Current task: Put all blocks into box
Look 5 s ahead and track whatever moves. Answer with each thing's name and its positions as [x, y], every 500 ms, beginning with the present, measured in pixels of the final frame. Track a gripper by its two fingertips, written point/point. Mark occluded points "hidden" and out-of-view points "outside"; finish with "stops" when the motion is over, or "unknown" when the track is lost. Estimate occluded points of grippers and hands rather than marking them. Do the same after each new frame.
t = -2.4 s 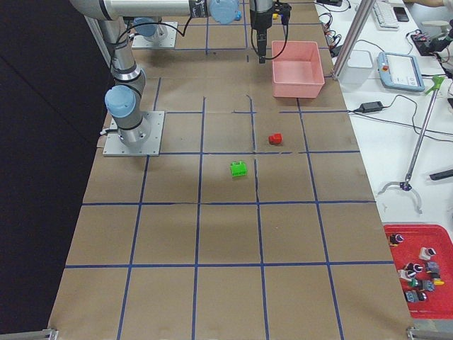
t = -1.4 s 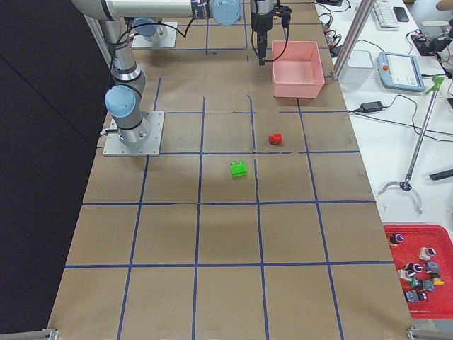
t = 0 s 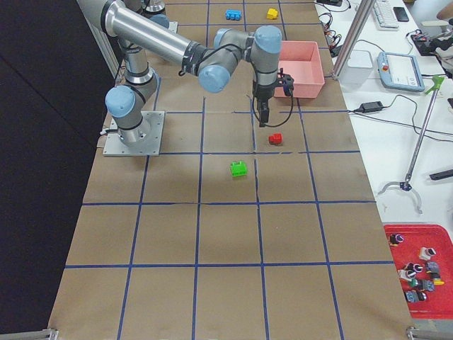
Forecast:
green block: [239, 169] [239, 169] [239, 169] [239, 169] [243, 161] [262, 125] [282, 90] [300, 59] [304, 57] hidden hidden
blue block: [233, 15] [233, 15] [233, 15] [233, 15] [233, 15] [233, 14] [234, 13] [235, 10] [238, 0] hidden hidden
robot's left gripper: outside outside outside outside/[232, 4] [237, 10]/[235, 16] [237, 15]/[234, 21] [236, 17]/[234, 21] [239, 11]/[237, 16] outside outside outside/[285, 4]
robot's right gripper: [257, 118]/[259, 134] [246, 144]/[247, 161] [239, 157]/[239, 174] [237, 160]/[237, 176] [237, 163]/[238, 174] [249, 144]/[250, 155] [277, 82]/[281, 93] [298, 54]/[304, 63] [306, 51]/[315, 61] [310, 54]/[321, 66] [300, 77]/[309, 89]

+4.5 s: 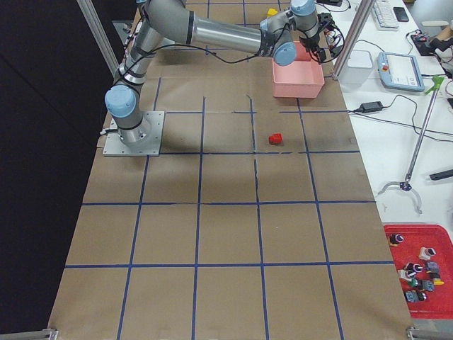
blue block: hidden hidden [292, 33] [293, 51] [291, 61] [291, 65] [291, 65] [291, 65] hidden [291, 65] [291, 65]
red block: [275, 139] [275, 139] [275, 139] [275, 139] [275, 139] [276, 137] [277, 133] [284, 110] [293, 77] [298, 56] [297, 60]
robot's left gripper: outside outside/[283, 1] [294, 31]/[298, 36] [295, 48]/[301, 54] [297, 25]/[305, 33] outside outside outside outside outside [267, 7]/[280, 9]
robot's right gripper: [309, 53]/[321, 64] [302, 74]/[311, 86] [288, 105]/[292, 120] [290, 121]/[292, 135] [284, 130]/[287, 144] [278, 134]/[280, 144] [278, 136]/[279, 142] [287, 113]/[288, 119] [295, 73]/[298, 79] [301, 52]/[304, 57] [304, 45]/[308, 50]

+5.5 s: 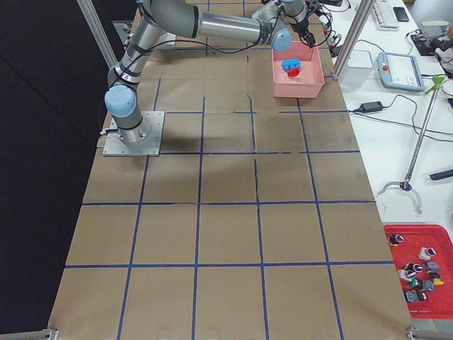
yellow block: hidden hidden hidden hidden [273, 11] hidden hidden hidden [291, 19] [291, 43] [290, 67]
robot's left gripper: [266, 14]/[278, 16] [266, 16]/[278, 17] [269, 17]/[276, 18] [273, 17]/[276, 17] [276, 16]/[278, 16] [282, 4]/[284, 4] outside [289, 13]/[290, 13] [291, 33]/[292, 34] [295, 49]/[296, 51] [298, 32]/[301, 38]
robot's right gripper: [300, 39]/[310, 50] [289, 38]/[299, 50] [267, 27]/[273, 40] [246, 33]/[249, 46] [239, 51]/[240, 64] [242, 51]/[242, 64] [244, 49]/[245, 62] stops

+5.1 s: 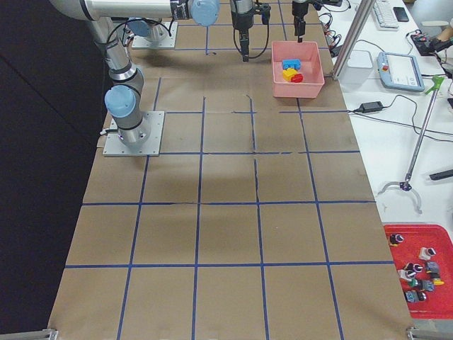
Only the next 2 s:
robot's left gripper: [298, 23]/[302, 30] outside outside outside outside

